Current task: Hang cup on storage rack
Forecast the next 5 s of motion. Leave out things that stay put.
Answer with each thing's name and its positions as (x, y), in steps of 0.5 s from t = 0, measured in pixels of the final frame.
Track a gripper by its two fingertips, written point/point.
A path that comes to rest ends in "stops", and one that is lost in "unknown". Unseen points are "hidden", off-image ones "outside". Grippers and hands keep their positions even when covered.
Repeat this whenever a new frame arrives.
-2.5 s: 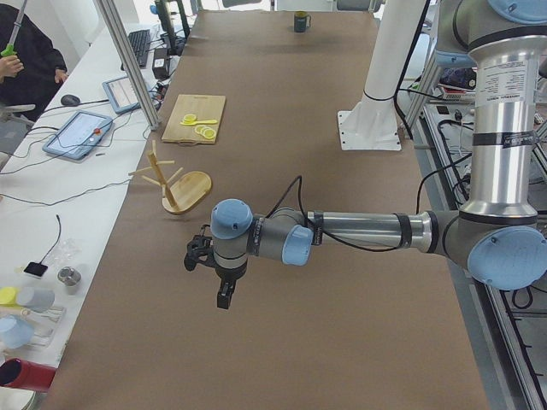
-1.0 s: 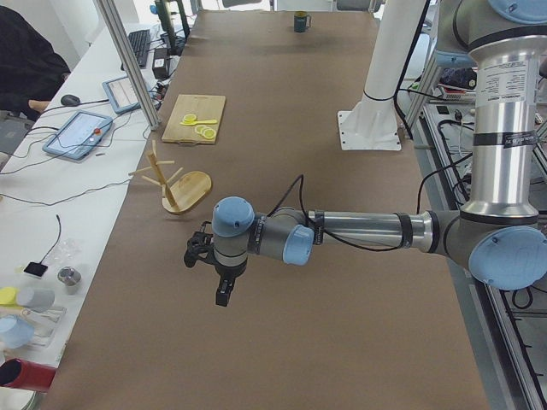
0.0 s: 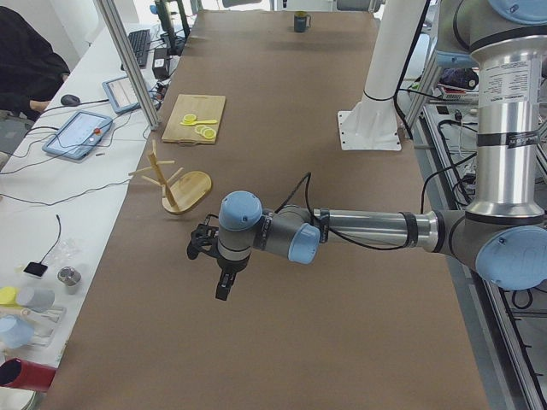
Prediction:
dark blue cup with yellow interior: (301, 21) (301, 21) (301, 21) (301, 21) (301, 21) (301, 21) (300, 22) (299, 22) (287, 21) (266, 19) (249, 38)
robot's right gripper: (285, 8)/(284, 1) (300, 9)/(299, 2) (301, 10)/(300, 5) (296, 10)/(296, 5) (297, 11)/(297, 6) (298, 12)/(298, 7) (299, 15)/(299, 10) (300, 17)/(300, 15) (291, 14)/(292, 14) (269, 12)/(269, 12) (250, 30)/(250, 30)

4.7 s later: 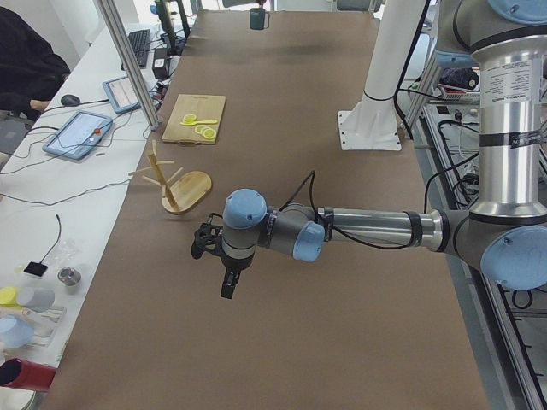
dark blue cup with yellow interior: (258, 19) (244, 50) (254, 78) (266, 105) (266, 112) (266, 118) stops
robot's left gripper: (228, 293)/(238, 264) (228, 294)/(238, 265) (230, 297)/(239, 268) (230, 298)/(239, 269) (229, 298)/(238, 269) (229, 298)/(238, 269) (228, 296)/(237, 267) (208, 265)/(221, 239) (215, 208)/(224, 185) (238, 157)/(246, 135) (253, 128)/(263, 111)
robot's right gripper: (261, 15)/(261, 14) (247, 45)/(247, 45) (261, 85)/(262, 85) (271, 100)/(272, 100) (269, 109)/(269, 109) (270, 114)/(271, 114) (263, 113)/(275, 110) (248, 92)/(264, 89) (238, 61)/(254, 59) (235, 42)/(249, 39) (234, 32)/(245, 27)

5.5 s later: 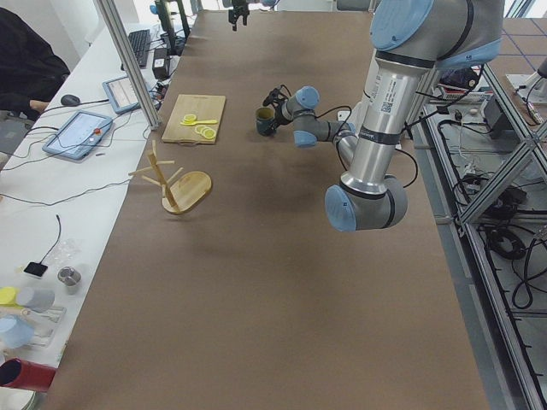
dark blue cup with yellow interior: (266, 121) (266, 121) (266, 121) (266, 121) (265, 120) (264, 118) (260, 109) (255, 101) (239, 105) (221, 112) (203, 118)
robot's left gripper: (264, 132)/(276, 119) (270, 134)/(281, 121) (273, 132)/(284, 119) (274, 130)/(282, 120) (275, 124)/(278, 120) (274, 122)/(277, 119) (274, 116)/(277, 114) (269, 106)/(271, 102) (258, 109)/(259, 105) (247, 109)/(247, 105) (219, 120)/(218, 116)

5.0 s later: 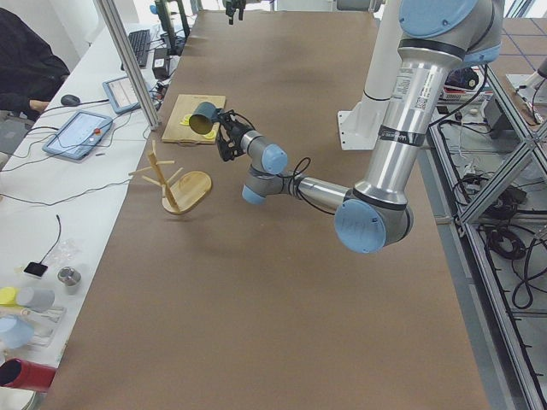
dark blue cup with yellow interior: (203, 118) (193, 121) (183, 124) (177, 118) (171, 119) (166, 122) (161, 126) (159, 129) (157, 133) stops
robot's left gripper: (221, 120)/(220, 115) (205, 122)/(203, 118) (200, 126)/(198, 122) (194, 121)/(192, 118) (191, 117)/(188, 114) (187, 120)/(185, 117) (177, 125)/(175, 121) (175, 129)/(172, 126) (174, 131)/(171, 128) stops

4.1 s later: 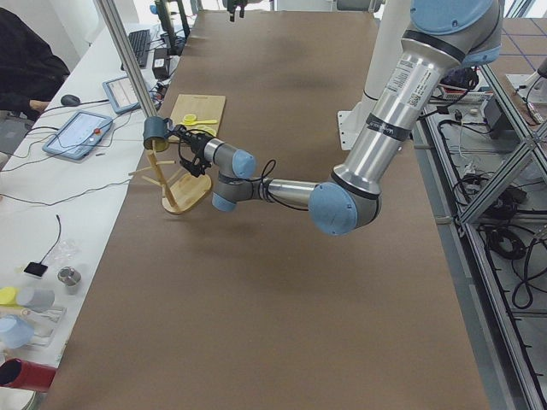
dark blue cup with yellow interior: (156, 134) (156, 135) (156, 137) (156, 139) (157, 139) (157, 140) (157, 142) (156, 144) (155, 147) stops
robot's left gripper: (174, 131)/(170, 128) (173, 133)/(170, 130) (173, 133)/(170, 130) (173, 135)/(170, 132) (172, 138)/(169, 135) (172, 139)/(169, 136) (173, 138)/(170, 135) (175, 140)/(171, 138) (175, 142)/(172, 140) (181, 147)/(170, 138) (182, 148)/(166, 137)

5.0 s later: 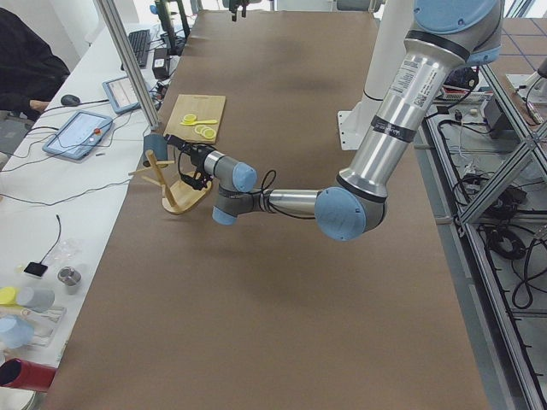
robot's left gripper: (183, 148)/(167, 137) (187, 156)/(168, 142) (174, 173)/(157, 147) (139, 199)/(134, 162) (111, 248)/(120, 214) (168, 319)/(175, 286) (202, 285)/(208, 257) (212, 260)/(217, 233) (216, 269)/(220, 242) (219, 275)/(223, 247) (220, 275)/(224, 247)
robot's right gripper: (234, 23)/(243, 19) (235, 22)/(244, 18) (236, 19)/(244, 14) (240, 13)/(246, 6) (247, 4)/outside (259, 4)/outside (271, 7)/outside (276, 7)/(278, 0) (265, 3)/outside (259, 2)/outside (259, 3)/outside

